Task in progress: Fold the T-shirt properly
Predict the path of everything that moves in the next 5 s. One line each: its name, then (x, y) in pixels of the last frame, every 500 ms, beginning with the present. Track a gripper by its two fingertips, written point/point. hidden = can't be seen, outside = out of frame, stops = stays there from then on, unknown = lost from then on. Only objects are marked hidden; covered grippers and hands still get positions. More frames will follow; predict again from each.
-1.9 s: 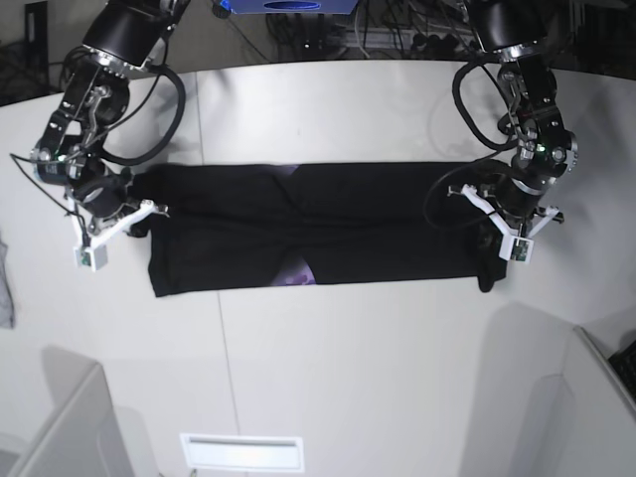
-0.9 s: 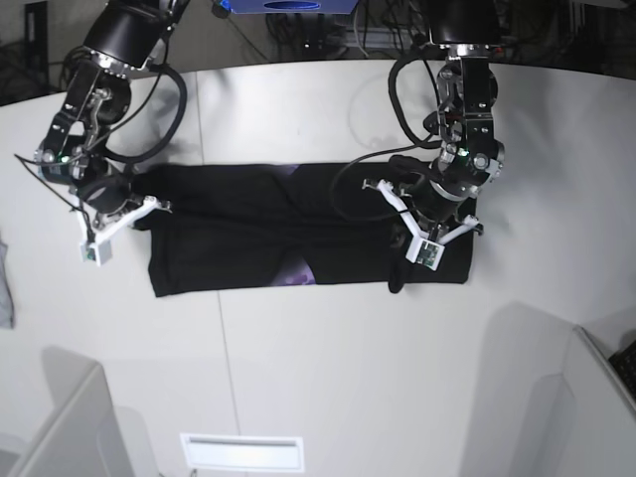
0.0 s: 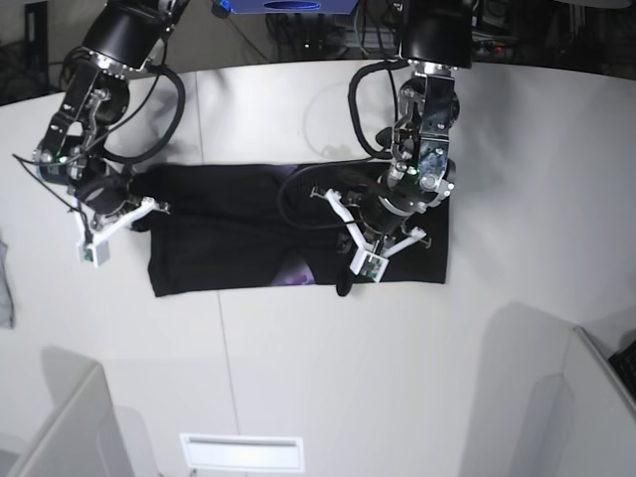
black T-shirt with sun print: (296, 227) (296, 227) (296, 227) (296, 227) (296, 227) (296, 227) (296, 227) (295, 226) (293, 225) (303, 228) (315, 230)
robot's left gripper: (337, 252)/(333, 251) (336, 254)/(332, 252) (325, 248)/(296, 232) (327, 272)/(289, 253) (512, 212)/(512, 212) (542, 194)/(542, 194) (508, 212)/(508, 212) (462, 233)/(461, 233) (440, 238)/(440, 238) (422, 237)/(422, 237) (403, 240)/(403, 240)
robot's right gripper: (143, 234)/(143, 234) (144, 234)/(144, 234) (144, 234)/(144, 234) (143, 237)/(143, 237) (159, 258)/(137, 248) (166, 254)/(144, 242) (189, 250)/(167, 240) (179, 239)/(175, 237) (172, 246)/(169, 245) (214, 270)/(211, 270) (262, 280)/(258, 280)

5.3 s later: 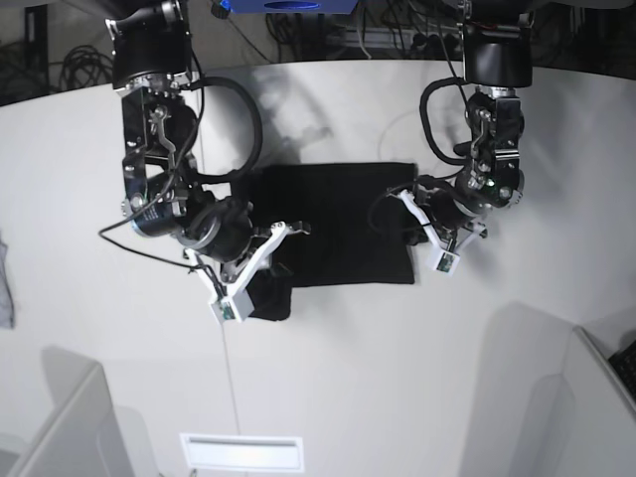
black T-shirt with sun print: (323, 231) (329, 231) (335, 231) (343, 230) (344, 228) (345, 227) (346, 226) stops
robot's left gripper: (403, 240)/(403, 240) (404, 240)/(404, 240) (406, 239)/(406, 239) (416, 234)/(416, 234) (458, 212)/(458, 212) (500, 191)/(500, 191) (499, 192)/(499, 192) (500, 192)/(499, 192) (518, 192)/(518, 192) stops
robot's right gripper: (289, 277)/(286, 278) (310, 277)/(306, 277) (346, 266)/(342, 266) (368, 260)/(365, 260) (376, 253)/(372, 253) (382, 251)/(378, 251) (387, 251)/(376, 251) (425, 236)/(387, 243) (485, 203)/(452, 226) (370, 295)/(370, 295) (342, 296)/(341, 296)

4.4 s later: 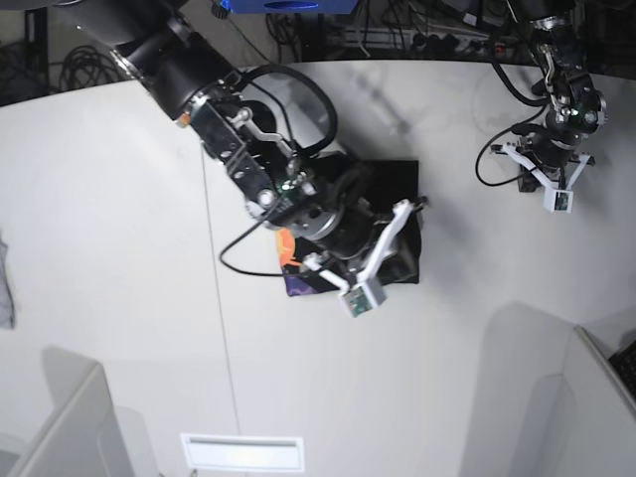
black T-shirt with sun print: (347, 225) (349, 223) (351, 222) (354, 221) (354, 221) (354, 221) (354, 220) (355, 218) (349, 212) (334, 198) (322, 187)
robot's left gripper: (518, 192)/(518, 192) (517, 191)/(516, 191) (517, 187)/(517, 187) (515, 187)/(515, 187) (462, 202)/(462, 202) (454, 220)/(408, 211) (420, 232)/(378, 237) (397, 226)/(391, 227) (391, 227)/(385, 226) (359, 229)/(354, 224) (336, 224)/(334, 217)
robot's right gripper: (397, 284)/(397, 284) (324, 301)/(324, 301) (416, 258)/(416, 258) (430, 266)/(430, 266) (307, 271)/(307, 271) (256, 237)/(256, 237) (217, 228)/(217, 228) (182, 208)/(182, 208) (181, 196)/(181, 196) (157, 178)/(157, 178) (152, 168)/(152, 168)

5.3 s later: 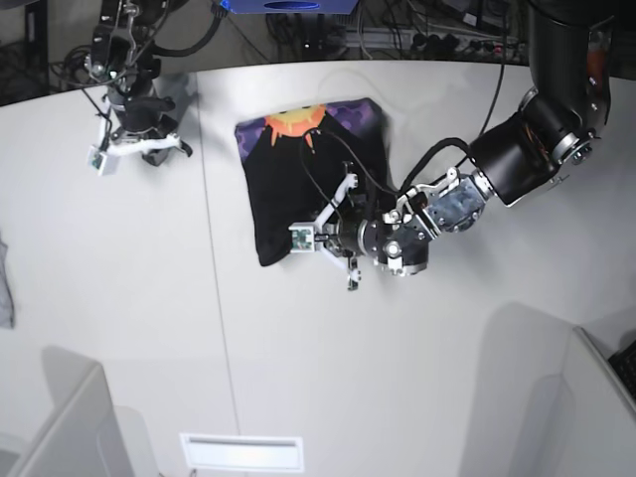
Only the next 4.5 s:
black T-shirt with sun print: (312, 180) (286, 183) (281, 186) (281, 186) (284, 202) stops
robot's left gripper: (315, 216)/(314, 208) (282, 224)/(282, 217) (278, 229)/(277, 222) (278, 235)/(277, 224) (281, 293)/(273, 251) (250, 333)/(242, 285) (365, 261)/(365, 261) (392, 148)/(392, 148) outside outside
robot's right gripper: (152, 168)/(152, 168) (132, 164)/(132, 164) (129, 163)/(129, 163) (129, 163)/(129, 163) (130, 163)/(130, 163) (136, 167)/(136, 167) (119, 168)/(119, 168) (138, 128)/(138, 128) outside outside

